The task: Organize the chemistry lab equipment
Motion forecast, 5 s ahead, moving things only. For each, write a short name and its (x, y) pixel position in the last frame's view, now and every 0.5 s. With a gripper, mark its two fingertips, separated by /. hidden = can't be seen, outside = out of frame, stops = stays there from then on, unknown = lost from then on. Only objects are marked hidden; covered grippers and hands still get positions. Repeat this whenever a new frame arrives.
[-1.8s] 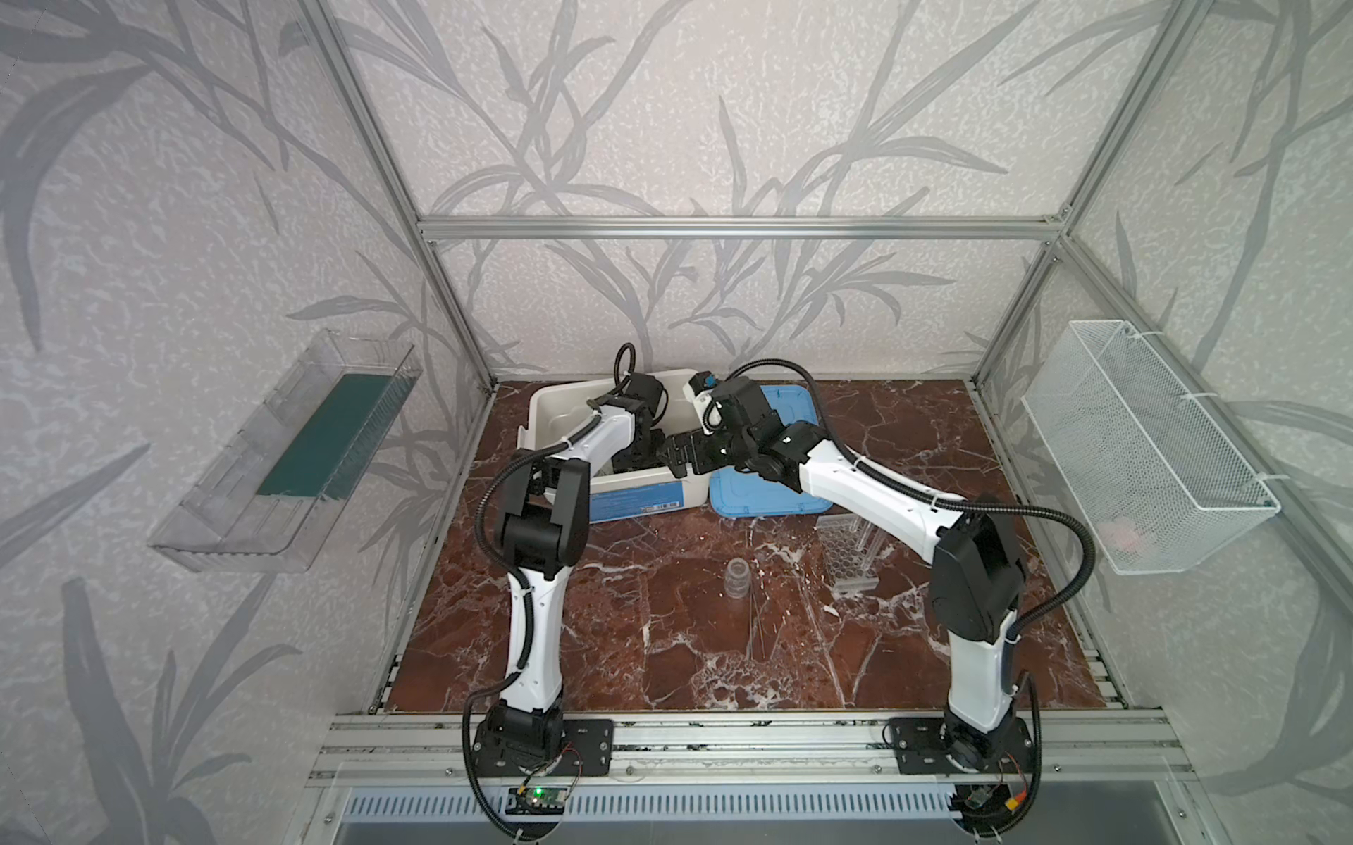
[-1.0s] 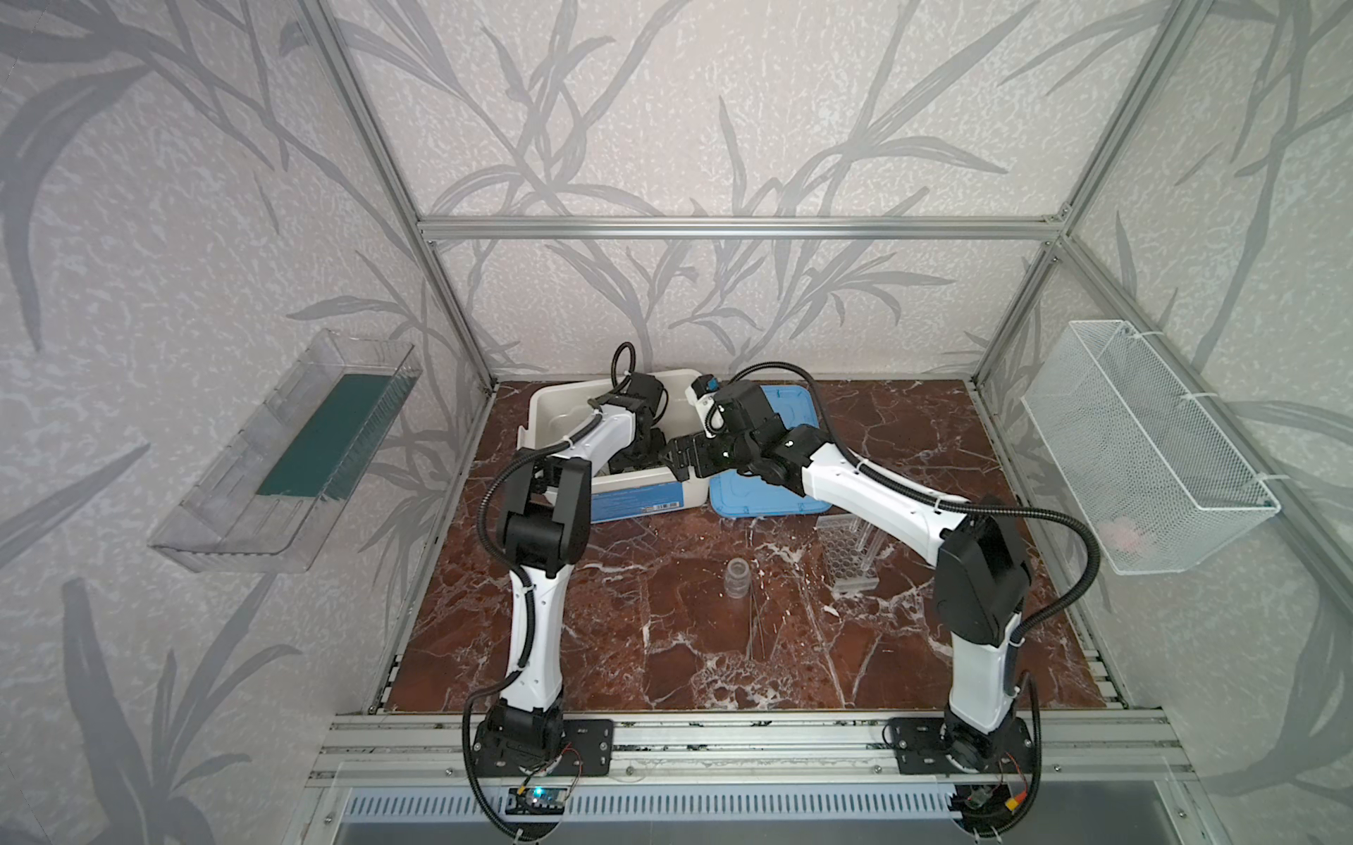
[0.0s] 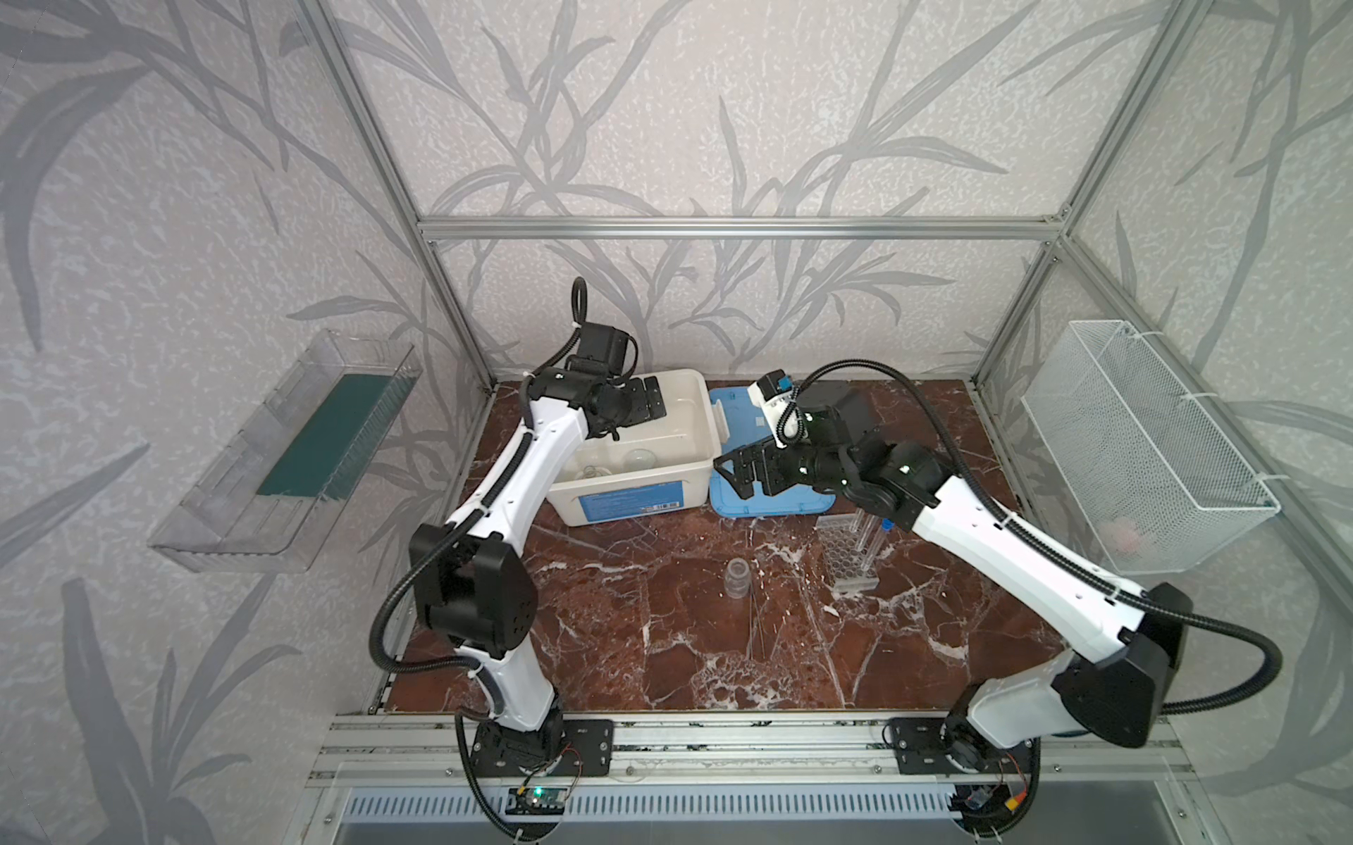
robot's left gripper: (609, 419)/(659, 404) (673, 477)/(729, 480) (704, 563)/(751, 572) (714, 570)/(754, 575) (715, 577)/(748, 581) (718, 576)/(741, 580) (709, 552)/(734, 556) (655, 439)/(681, 438) (632, 446)/(654, 445) (632, 462)/(653, 460) (633, 477)/(653, 473)
robot's right gripper: (716, 463)/(763, 443) (777, 538)/(823, 516) (790, 571)/(834, 551) (793, 576)/(840, 558) (795, 573)/(842, 556) (794, 571)/(842, 554) (792, 558)/(840, 541) (750, 489)/(798, 472) (685, 454)/(729, 443) (664, 453)/(702, 442) (663, 456)/(700, 445)

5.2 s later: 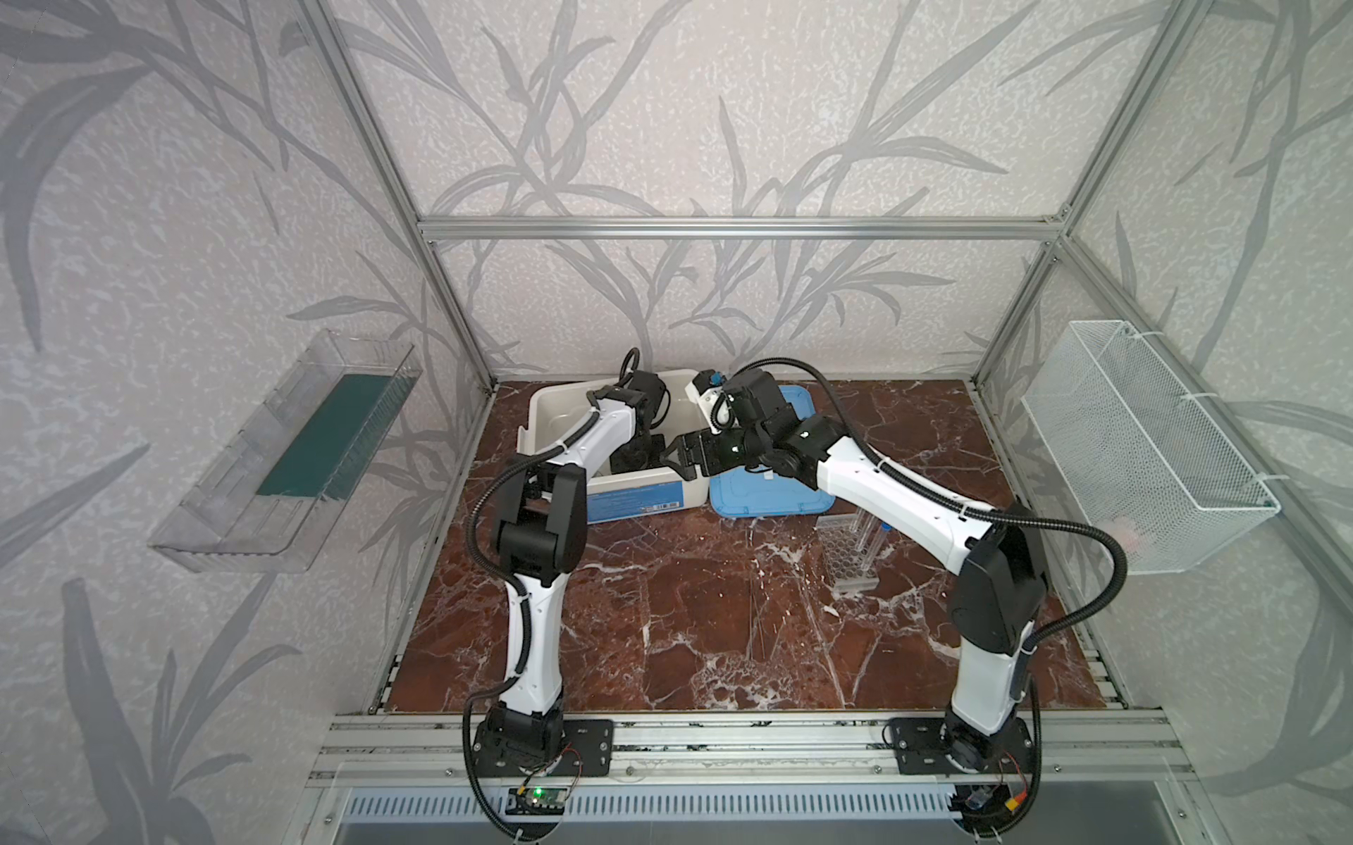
thin glass rod: (757, 625) (757, 625) (757, 625) (757, 625) (757, 625) (757, 625) (757, 625) (757, 625) (749, 602) (712, 512) (671, 446)
robot's left gripper: (632, 477)/(655, 473) (621, 478)/(661, 471) (612, 428)/(660, 415) (648, 455)/(704, 448) (709, 564)/(752, 566) (731, 601)/(762, 602) (738, 612)/(764, 615) (745, 616)/(756, 617) (743, 606)/(744, 606) (702, 469)/(703, 469) (667, 423)/(667, 423)
robot's right gripper: (663, 456)/(700, 445) (664, 456)/(702, 445) (689, 444)/(731, 427) (753, 500)/(799, 478) (799, 561)/(840, 538) (809, 574)/(851, 553) (810, 575)/(854, 555) (812, 578)/(856, 557) (809, 573)/(853, 554) (763, 510)/(811, 493) (692, 440)/(736, 431)

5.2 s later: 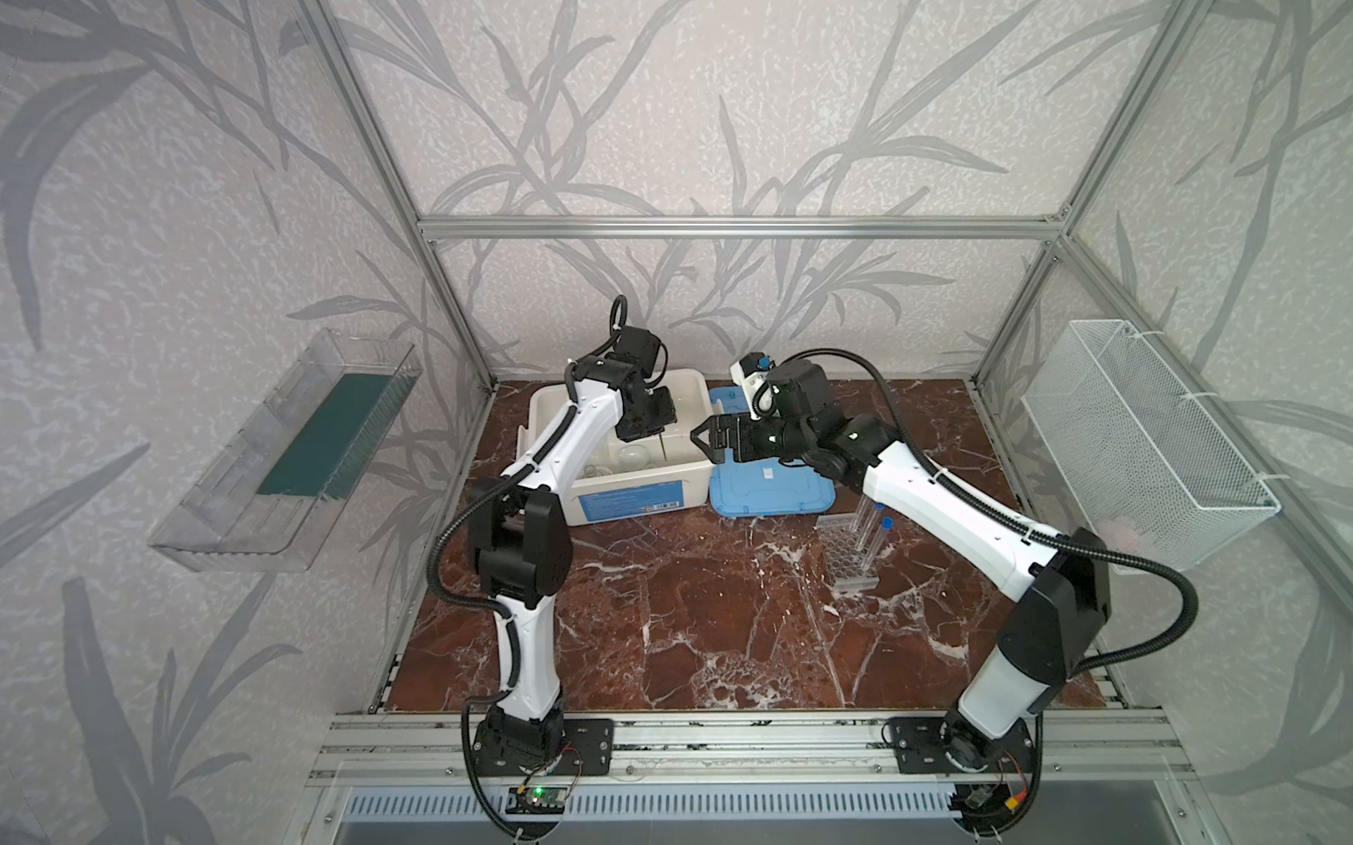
robot's left gripper: (662, 428)/(663, 427) (685, 431)/(685, 431) (689, 446)/(689, 446) (688, 457)/(689, 457) (686, 466)/(691, 465) (674, 473)/(690, 469) (658, 477)/(694, 468) (648, 474)/(690, 462) (639, 426)/(690, 413) (670, 482)/(717, 471) (705, 519)/(750, 512)
robot's right gripper: (693, 435)/(738, 429) (715, 415)/(757, 414) (712, 419)/(751, 417) (711, 424)/(749, 422) (712, 427)/(751, 424) (715, 432)/(754, 428) (717, 433)/(757, 427) (736, 433)/(779, 426) (788, 407)/(834, 405) (816, 444)/(849, 442) (821, 454)/(839, 452)

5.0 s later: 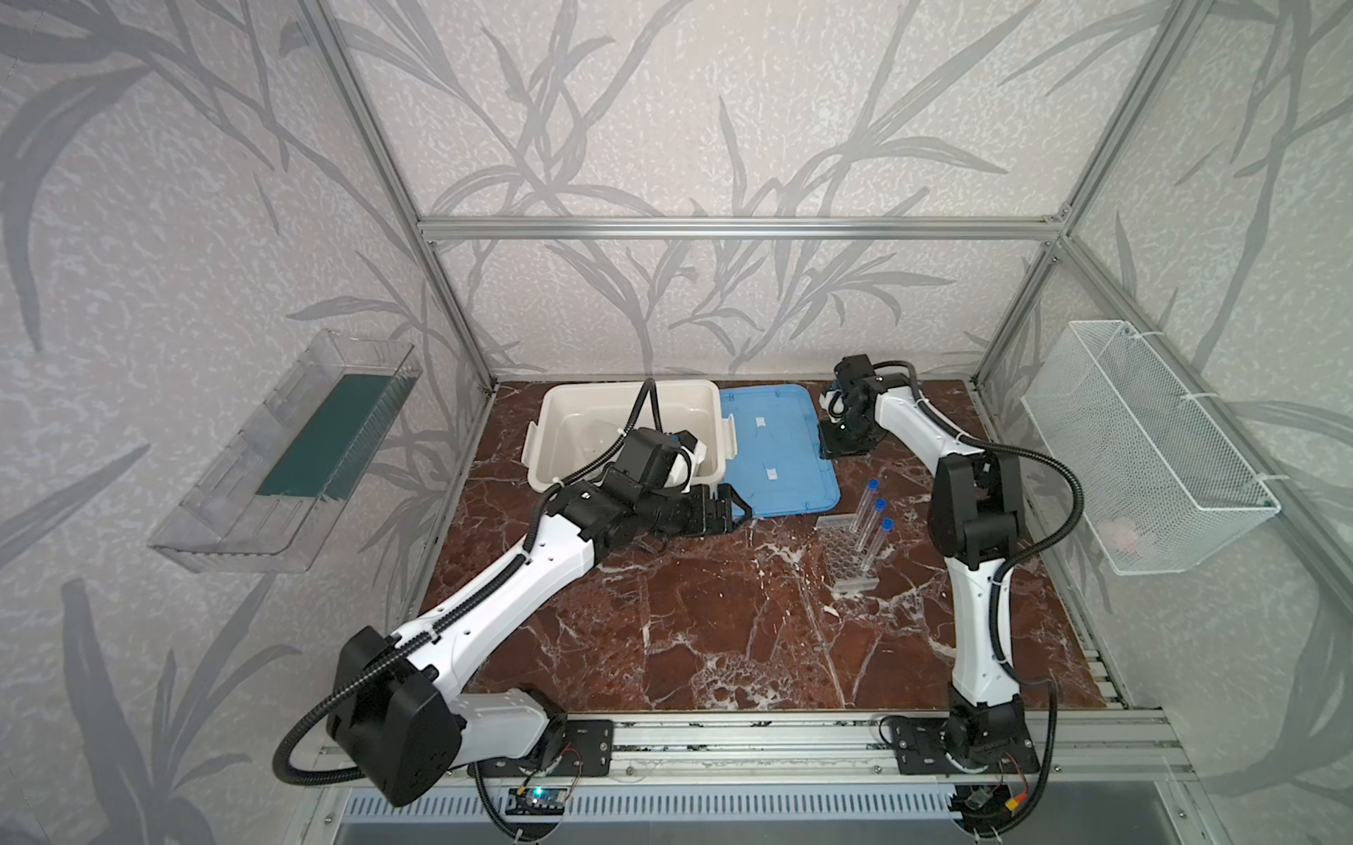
blue plastic lid: (772, 450) (772, 450) (772, 450) (778, 450) (793, 423) (811, 385) (837, 353) (825, 372) (800, 374) (761, 352) (742, 341)
robot's left gripper: (705, 521)/(751, 513) (707, 525)/(751, 517) (703, 525)/(747, 518) (699, 527)/(742, 521) (694, 526)/(738, 522) (707, 502)/(750, 499) (725, 449)/(761, 449) (724, 436)/(756, 437) (742, 444)/(746, 444) (700, 427)/(708, 430) (661, 385)/(668, 391)
robot's right gripper: (820, 455)/(838, 453) (821, 457)/(832, 456) (824, 459)/(826, 459) (833, 448)/(835, 448) (852, 419)/(855, 418) (878, 389)/(880, 388) (917, 379)/(919, 379) (907, 411)/(909, 412) (885, 422)/(887, 423) (852, 398)/(889, 418) (859, 317)/(887, 346)

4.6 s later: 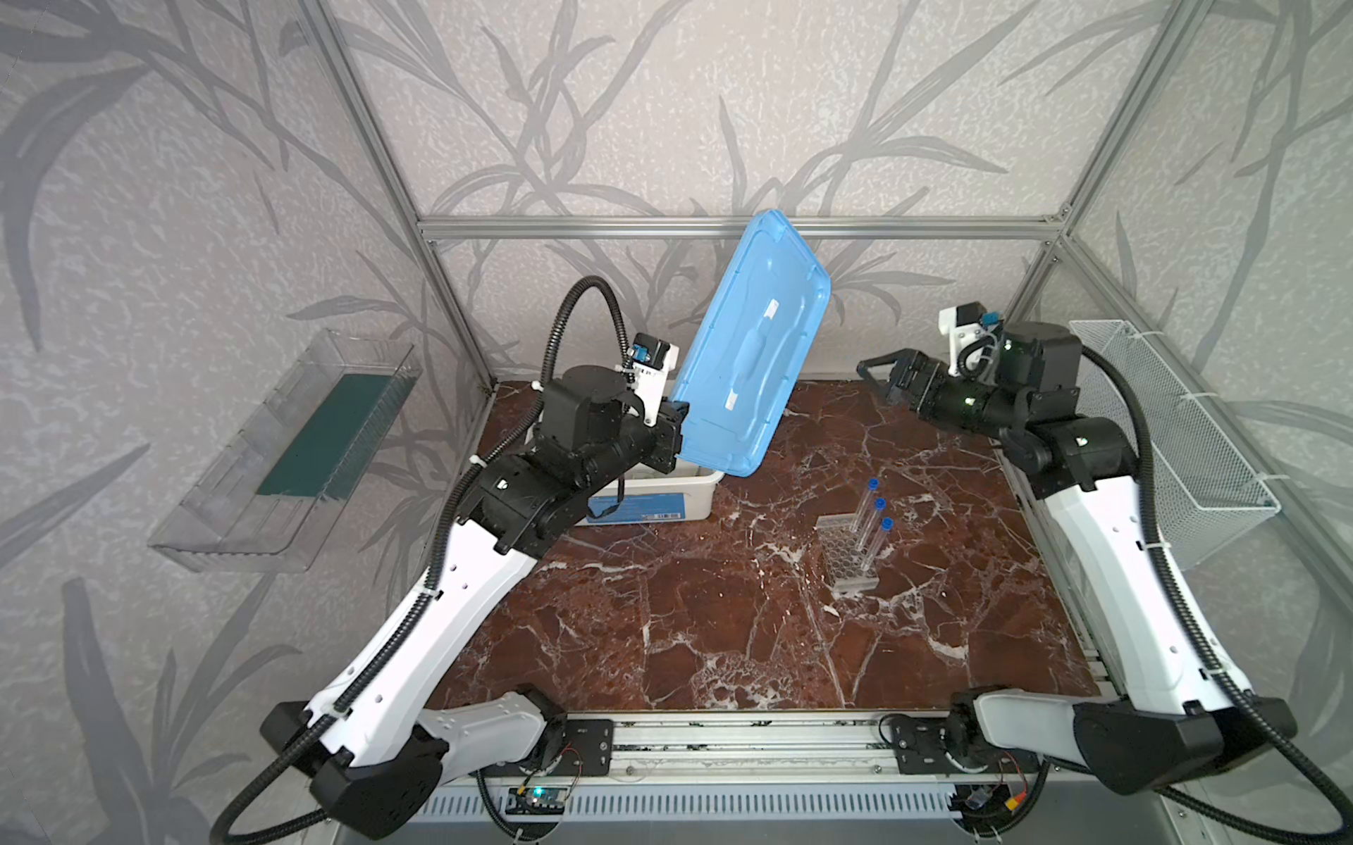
blue plastic lid: (751, 346) (741, 343) (754, 382) (736, 405) (711, 417) (704, 423) (695, 419) (679, 429) (668, 435) (662, 433) (647, 433)
robot's left gripper: (681, 405)/(690, 408) (659, 392)/(665, 399) (668, 418)/(672, 425) (676, 442)/(679, 449) (679, 463)/(691, 490) (673, 482)/(695, 521) (659, 459)/(707, 485) (593, 436)/(641, 428) (553, 450)/(598, 438) (524, 444)/(571, 428) (531, 438)/(580, 418)
robot's right gripper: (859, 367)/(894, 388) (853, 305)/(878, 336) (813, 322)/(838, 350) (802, 359)/(814, 378) (794, 372)/(799, 383) (791, 378)/(795, 386) (783, 391)/(786, 399) (771, 407)/(775, 415) (758, 414)/(762, 422) (748, 423)/(756, 433) (727, 436)/(738, 446)

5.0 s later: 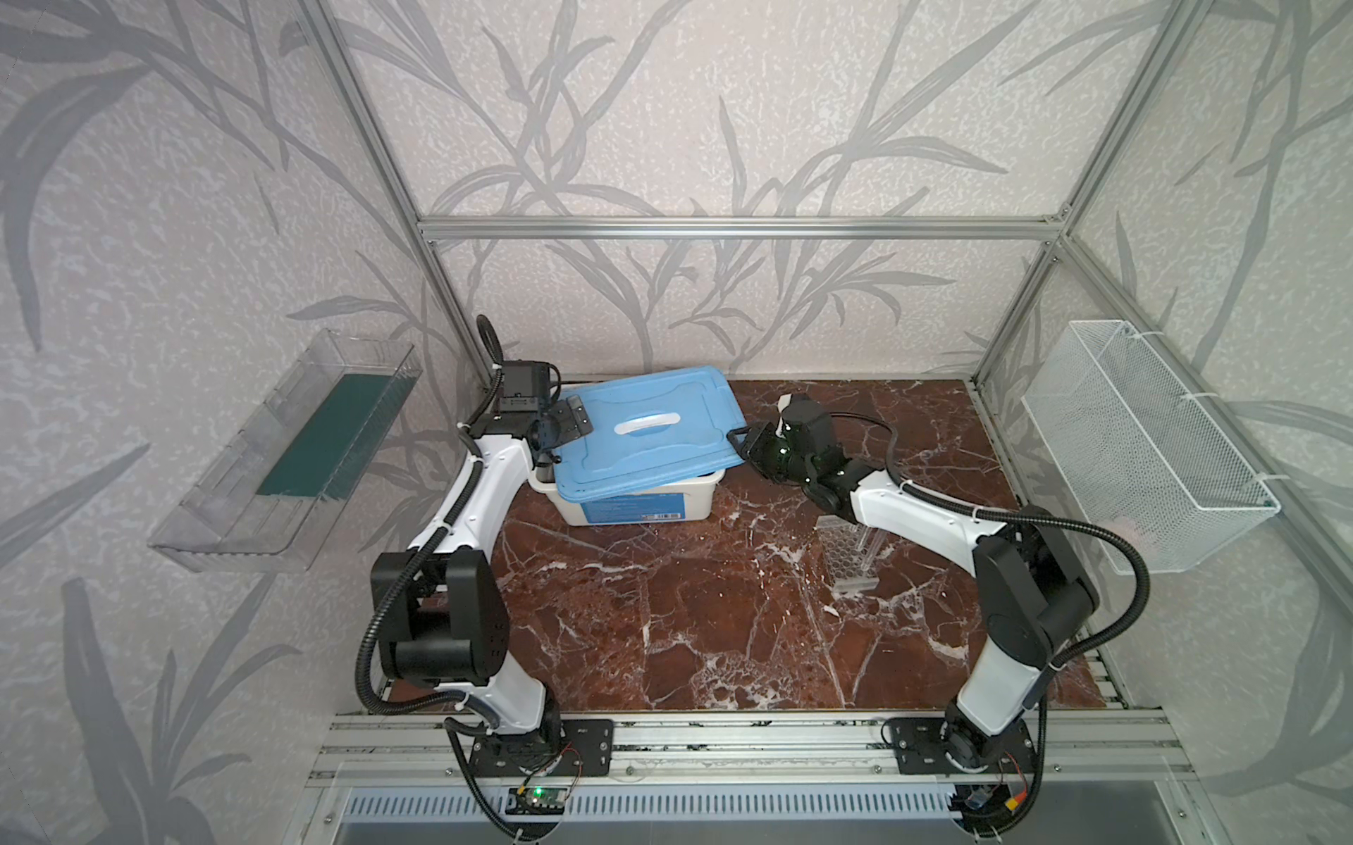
white plastic bin: (630, 450) (630, 450) (654, 450) (675, 450) stops
blue plastic lid: (647, 433) (634, 431) (657, 430) (676, 430) (678, 433) stops
robot's left gripper: (531, 438)/(580, 418) (536, 437)/(578, 418) (565, 441)/(601, 423) (593, 441)/(622, 428) (587, 447)/(612, 435) (588, 449)/(611, 438) (562, 451)/(603, 430) (581, 449)/(615, 426) (584, 438)/(607, 431) (592, 437)/(603, 435) (599, 435)/(610, 434)
robot's right gripper: (727, 436)/(738, 446) (706, 448)/(722, 458) (729, 447)/(753, 457) (750, 449)/(773, 457) (748, 459)/(771, 466) (746, 468)/(773, 473) (747, 466)/(774, 472) (747, 467)/(774, 472) (747, 467)/(774, 472) (749, 467)/(776, 473) (745, 463)/(785, 467)

